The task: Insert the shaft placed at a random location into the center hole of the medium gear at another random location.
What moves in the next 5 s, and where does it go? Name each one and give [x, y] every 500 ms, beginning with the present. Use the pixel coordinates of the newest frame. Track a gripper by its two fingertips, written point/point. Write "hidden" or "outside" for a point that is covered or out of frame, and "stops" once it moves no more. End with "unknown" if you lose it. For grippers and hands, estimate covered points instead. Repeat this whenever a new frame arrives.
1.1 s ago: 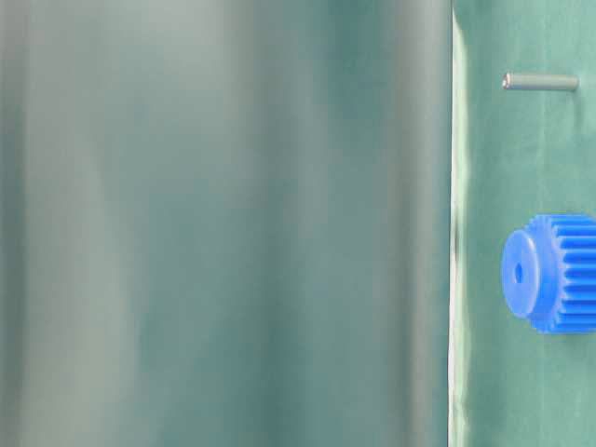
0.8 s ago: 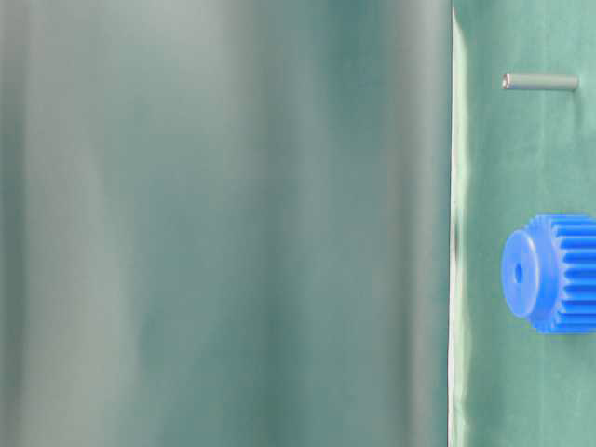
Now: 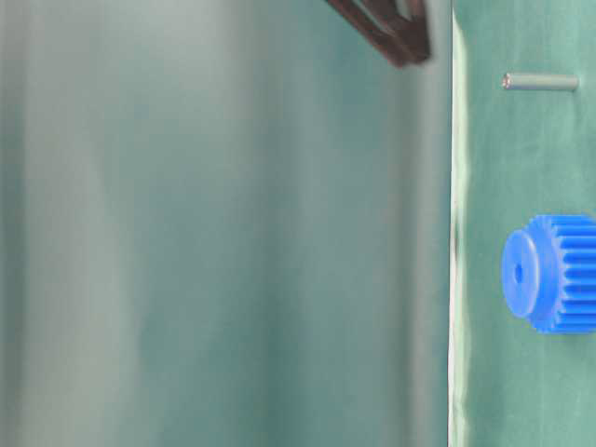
metal shaft: [541, 82] [541, 82] [542, 83] [508, 86] [474, 89] [452, 126] [448, 211] [447, 267] [461, 276] [488, 274] [513, 272]
black robot gripper: [423, 60]/[402, 63] [529, 87]/[495, 83] [513, 93]/[508, 90] [478, 97]/[474, 94] [443, 100]/[439, 98] [421, 137]/[417, 134] [416, 222]/[413, 218] [416, 279]/[413, 275] [431, 288]/[427, 283] [459, 286]/[454, 282] [484, 284]/[479, 280]

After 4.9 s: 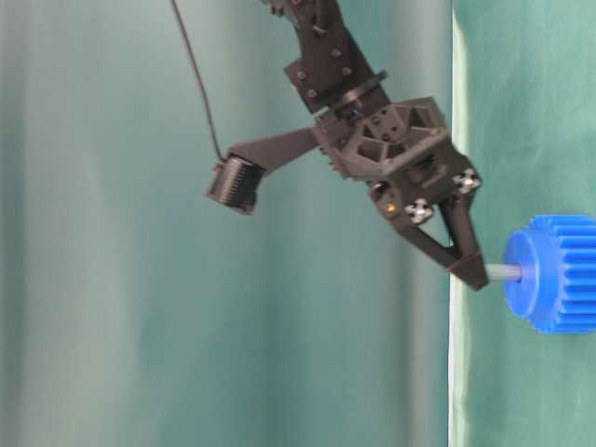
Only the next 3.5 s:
metal shaft: [510, 272] [524, 272] [537, 273] [543, 273] stops
black robot gripper: [481, 284]/[477, 280] [495, 284]/[490, 280] [508, 283]/[504, 280] [509, 292]/[495, 282] [410, 290]/[397, 277] [349, 197]/[343, 189] [307, 63]/[313, 53] [306, 27]/[312, 12]

